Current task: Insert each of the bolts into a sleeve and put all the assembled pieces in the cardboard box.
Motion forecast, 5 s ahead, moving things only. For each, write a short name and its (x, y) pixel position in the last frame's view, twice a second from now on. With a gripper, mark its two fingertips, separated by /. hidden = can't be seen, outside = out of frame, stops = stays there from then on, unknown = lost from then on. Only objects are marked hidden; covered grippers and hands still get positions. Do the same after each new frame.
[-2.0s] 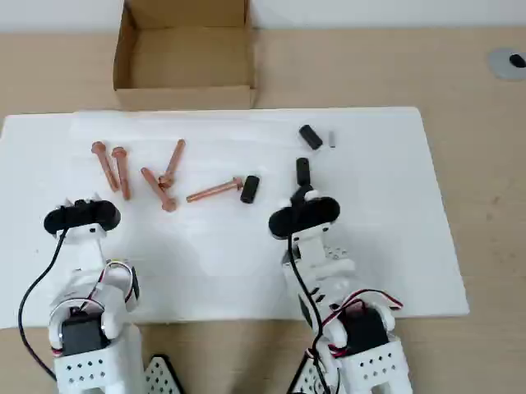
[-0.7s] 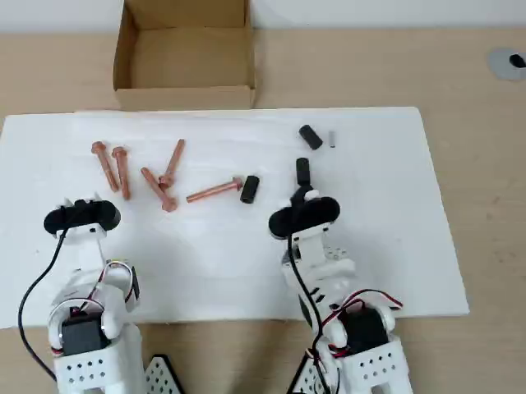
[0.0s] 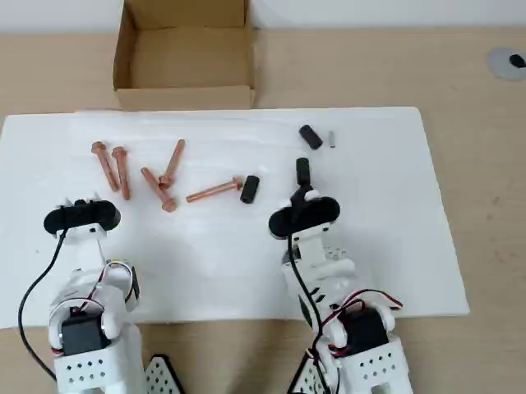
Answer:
left gripper: (80, 202)/(87, 202) (80, 202)/(87, 202) (80, 202)/(87, 202) (80, 202)/(87, 202) (80, 202)/(87, 202) (74, 186)/(83, 185) (69, 169)/(78, 168) (80, 172)/(93, 169) (84, 162)/(105, 156) (90, 160)/(111, 155) (96, 163)/(108, 159)
right gripper: (293, 209)/(301, 206) (293, 209)/(301, 206) (293, 209)/(301, 206) (293, 209)/(301, 206) (293, 209)/(301, 206) (293, 191)/(300, 188) (292, 173)/(300, 171) (289, 183)/(299, 180) stops

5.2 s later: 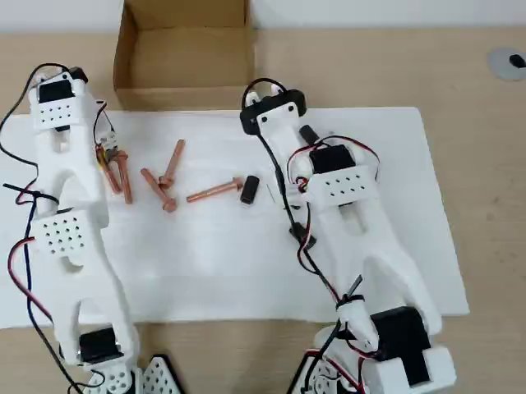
copper-colored bolt: (108, 168) (108, 158) (102, 163) (94, 177) (94, 185) (92, 186) (85, 185) (79, 181) (77, 169) (128, 182) (179, 195)
black sleeve: (250, 189) (250, 189) (249, 189) (250, 191) (252, 191) (253, 190) hidden hidden hidden hidden (200, 252)
left gripper: (98, 163)/(108, 161) (100, 148)/(110, 146) (95, 149)/(106, 148) (88, 162)/(99, 162) (88, 169)/(99, 169) (85, 171)/(96, 171) (72, 175)/(82, 170) (60, 174)/(71, 167) (58, 158)/(71, 150) (110, 169)/(126, 162) (163, 179)/(181, 173)
right gripper: (288, 184)/(300, 181) (268, 186)/(288, 184) (252, 186)/(276, 185) (241, 186)/(268, 185) (240, 187)/(265, 187) (244, 180)/(260, 180) (237, 139)/(253, 135) (230, 121)/(246, 114) (222, 201)/(235, 191) (205, 229)/(220, 215) (188, 257)/(205, 240)

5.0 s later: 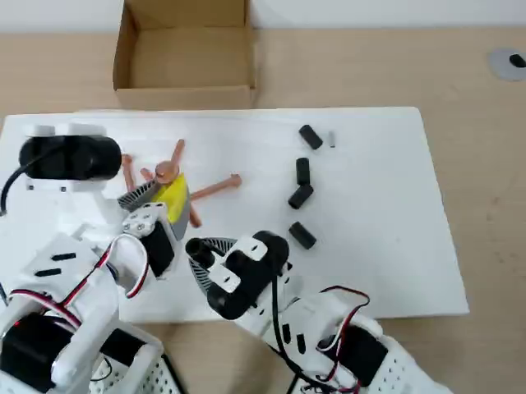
copper-colored bolt: (179, 195) (168, 212) (178, 221) (189, 230) (180, 230) (171, 230) (165, 231) (170, 236) (176, 240) (175, 238) (169, 229)
left gripper: (163, 179)/(181, 173) (151, 198)/(172, 194) (161, 207)/(183, 204) (172, 214)/(194, 213) (161, 217)/(183, 215) (150, 219)/(172, 217) (143, 221)/(166, 218) (150, 226)/(172, 224) (157, 229)/(179, 228) (158, 225)/(179, 224) (150, 216)/(173, 213)

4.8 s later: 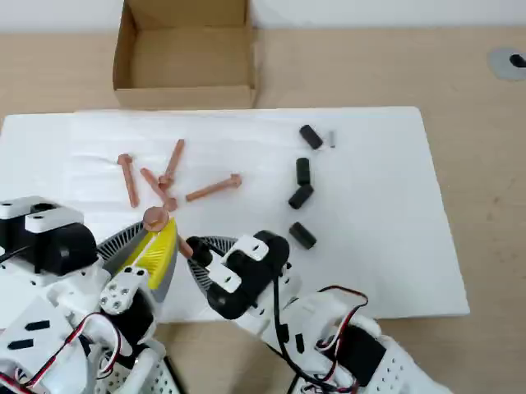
copper-colored bolt: (169, 233) (170, 227) (171, 227) (174, 223) (164, 211) (166, 210) (169, 214) (180, 222) (168, 217) (169, 210) (178, 210)
left gripper: (151, 220)/(173, 218) (150, 213)/(173, 210) (152, 213)/(175, 210) (156, 207)/(178, 205) (147, 197)/(169, 193) (149, 197)/(170, 192) (151, 200)/(173, 195) (162, 204)/(183, 201) (153, 199)/(174, 196) (151, 193)/(172, 188) (162, 193)/(182, 188)

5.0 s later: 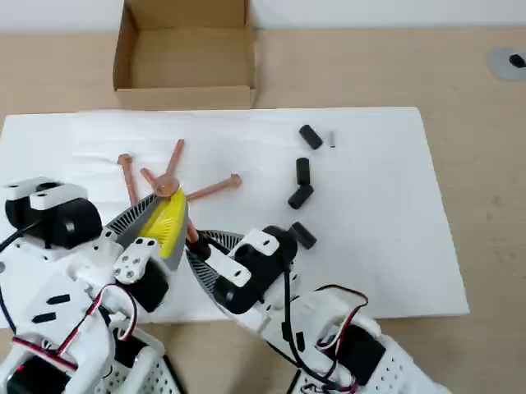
copper-colored bolt: (178, 210) (180, 213) (184, 213) (187, 221) (191, 232) (213, 238) (229, 94) hidden hidden hidden hidden
black sleeve: (198, 245) (199, 245) (200, 245) (199, 245) (199, 245) (212, 238) hidden hidden hidden hidden hidden
left gripper: (162, 193)/(182, 188) (164, 195)/(185, 192) (168, 194)/(188, 191) (175, 208)/(195, 208) (184, 227)/(201, 231) (174, 231)/(203, 236) (81, 166)/(113, 160) (89, 163)/(122, 158) (93, 163)/(126, 158) (95, 165)/(127, 161) (94, 169)/(127, 165)
right gripper: (187, 250)/(203, 231) (187, 251)/(204, 232) (188, 250)/(204, 231) (188, 250)/(204, 231) (188, 250)/(205, 231) (203, 237)/(221, 215) (215, 93)/(233, 84) (216, 38)/(233, 32) (221, 38)/(236, 33) (224, 66)/(240, 62) (221, 72)/(242, 67)

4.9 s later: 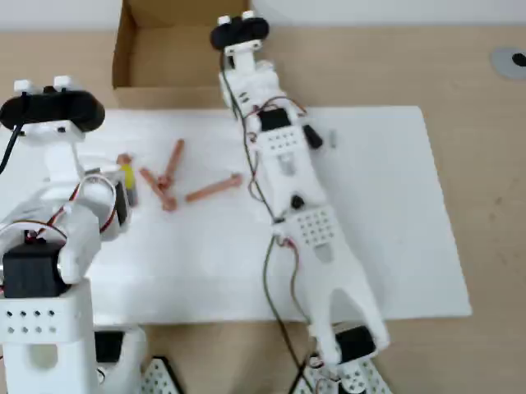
copper-colored bolt: (128, 180) (128, 180) (128, 180) (128, 180) (129, 180) (130, 180) (129, 180) (128, 180) (131, 178) (122, 138) (128, 163)
left gripper: (96, 167)/(128, 164) (87, 173)/(120, 169) (98, 178)/(128, 170) (100, 176)/(127, 171) (103, 172)/(128, 168) (107, 168)/(132, 163) (111, 172)/(134, 168) (116, 177)/(134, 174) (122, 176)/(133, 174) (114, 130)/(125, 126) (122, 149)/(132, 148)
right gripper: (220, 76)/(242, 70) (222, 60)/(246, 54) (229, 28)/(255, 22) (244, 32)/(270, 26) (252, 34)/(278, 29) (259, 34)/(284, 30) (260, 34)/(285, 30) (260, 35)/(285, 31) (261, 38)/(286, 34) (286, 59)/(312, 57) (291, 113)/(317, 115)

